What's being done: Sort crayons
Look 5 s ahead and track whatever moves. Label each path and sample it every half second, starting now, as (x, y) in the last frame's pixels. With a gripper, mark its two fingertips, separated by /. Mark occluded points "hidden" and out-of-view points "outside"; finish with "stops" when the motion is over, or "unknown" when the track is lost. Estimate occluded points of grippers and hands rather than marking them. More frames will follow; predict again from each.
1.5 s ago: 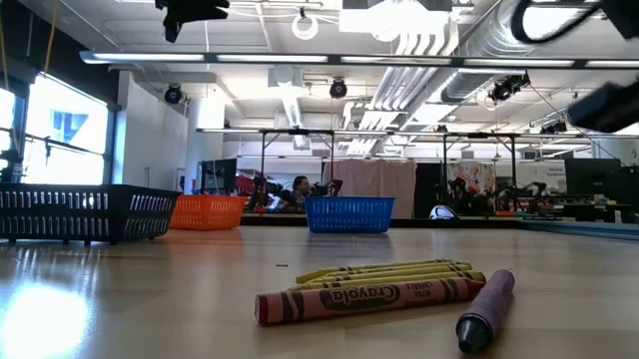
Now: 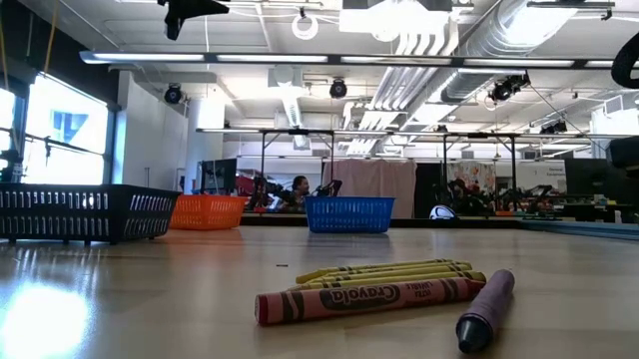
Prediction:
red crayon: hidden hidden (478, 89) (365, 109) hidden hidden hidden hidden hidden hidden hidden
robot's left gripper: (229, 11)/(230, 3) (229, 11)/(230, 3) (229, 11)/(230, 2) (229, 11)/(231, 2) (229, 11)/(230, 3) (229, 11)/(230, 3) (233, 19)/(234, 8) outside outside outside outside
robot's right gripper: outside outside (449, 99)/(449, 99) (358, 116)/(358, 116) (346, 153)/(347, 153) (345, 152)/(351, 154) (374, 88)/(378, 97) (414, 109)/(415, 114) (439, 133)/(436, 135) (437, 132)/(438, 137) (434, 130)/(437, 137)

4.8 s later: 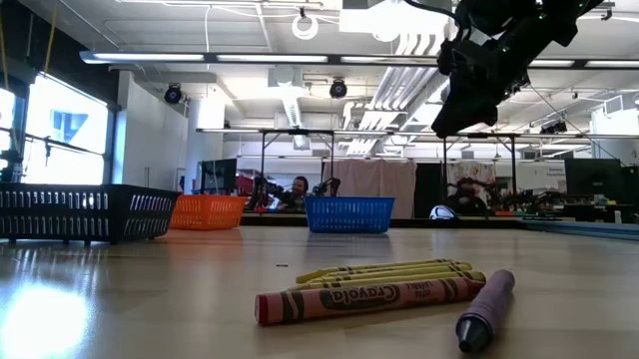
purple crayon: hidden hidden hidden hidden hidden hidden (30, 97) (131, 97) hidden hidden hidden
robot's left gripper: outside outside outside outside outside outside outside (146, 103)/(146, 103) (111, 153)/(111, 153) (101, 157)/(103, 156) (137, 103)/(143, 94)

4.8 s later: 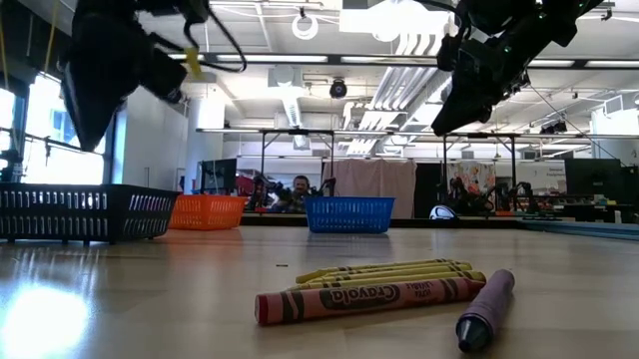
robot's left gripper: (94, 151)/(98, 148) (61, 48)/(76, 38) outside outside outside outside outside outside (253, 101)/(253, 101) (247, 121)/(247, 121) (212, 153)/(213, 153)

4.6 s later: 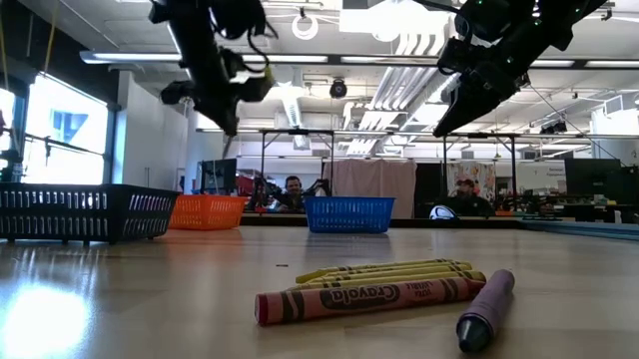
yellow crayon: (375, 270) (375, 270) (375, 270) (375, 270) (375, 270) (375, 270) (375, 270) (375, 270) (376, 272) (373, 270) (345, 211)
yellow crayon: (391, 274) (391, 274) (391, 274) (391, 274) (391, 274) (391, 274) (391, 274) (391, 274) (411, 280) (454, 293) (467, 297)
yellow crayon: (383, 279) (383, 279) (383, 279) (383, 279) (383, 279) (383, 279) (383, 279) (383, 279) (409, 290) (489, 318) (565, 334)
yellow crayon: (387, 286) (387, 286) (387, 286) (387, 286) (387, 286) (387, 286) (387, 286) (387, 286) (416, 297) (505, 329) (611, 353)
red crayon: (368, 300) (368, 300) (368, 300) (368, 300) (368, 300) (368, 300) (368, 300) (368, 300) (403, 318) (559, 347) hidden
purple crayon: (486, 310) (486, 310) (486, 310) (486, 310) (486, 310) (486, 310) (486, 310) (486, 310) (507, 313) hidden hidden
robot's left gripper: (235, 131)/(235, 131) (210, 156)/(213, 157) (257, 141)/(261, 133) (253, 106)/(248, 94) (304, 105)/(305, 98) (371, 174)/(373, 170) (424, 207)/(435, 210) (382, 225)/(393, 229) (371, 259)/(384, 265) (349, 303)/(357, 312) (381, 211)/(382, 211)
robot's right gripper: (436, 135)/(434, 136) (436, 135)/(435, 137) (435, 134)/(435, 137) (436, 135)/(436, 137) (461, 151)/(462, 155) (504, 158)/(500, 164) (511, 155)/(504, 162) (517, 152)/(508, 159) stops

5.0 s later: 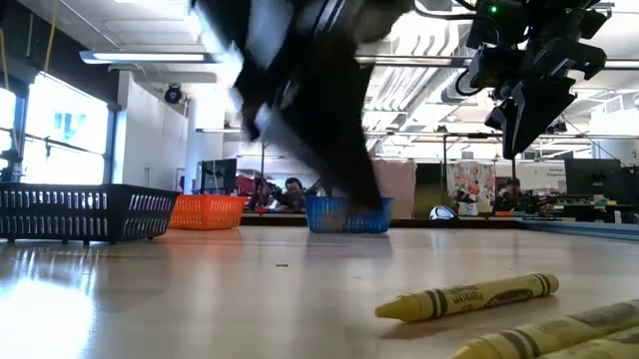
yellow crayon: (345, 211) (286, 143) (220, 156) hidden hidden hidden hidden hidden hidden hidden hidden
yellow crayon: (565, 334) (557, 333) (554, 333) stops
robot's left gripper: (381, 211)/(382, 211) (301, 98)/(301, 98) (219, 153)/(219, 154) (199, 176)/(200, 176) (206, 184)/(212, 187) (311, 151)/(319, 146) (388, 135)/(399, 123) (452, 253)/(470, 246) (455, 249)/(474, 244) (462, 254)/(483, 249) (432, 294)/(451, 294)
robot's right gripper: (516, 152)/(507, 159) (496, 148)/(489, 154) (486, 151)/(481, 155) (496, 155)/(490, 159) (497, 155)/(490, 159) (497, 155)/(490, 159) (495, 155)/(489, 159) stops

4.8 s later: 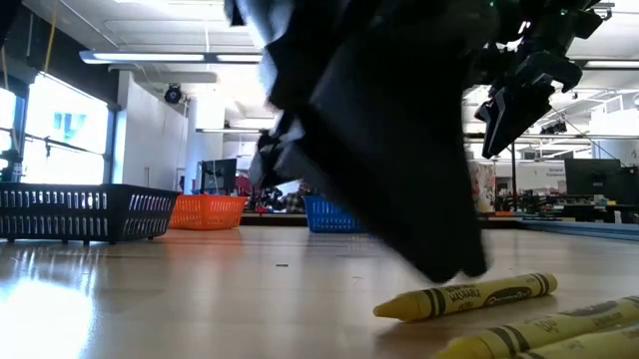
yellow crayon: (466, 297) (481, 295) (495, 292) (439, 245) (335, 168) hidden hidden hidden hidden hidden hidden
robot's left gripper: (453, 274)/(475, 270) (408, 318)/(422, 323) (421, 348)/(421, 348) (459, 189)/(459, 189) (325, 153)/(325, 153) (234, 165)/(234, 165) (201, 184)/(202, 184) (200, 183)/(207, 186) (266, 153)/(273, 149) (327, 105)/(333, 95) (328, 82)/(334, 67)
robot's right gripper: (492, 154)/(485, 158) (492, 154)/(485, 158) (492, 154)/(486, 158) (493, 155)/(487, 159) (494, 155)/(488, 159) (497, 156)/(491, 160) (494, 159)/(489, 161) (494, 160)/(488, 162) (485, 161)/(482, 157) (461, 149)/(462, 150) (452, 144)/(457, 147)

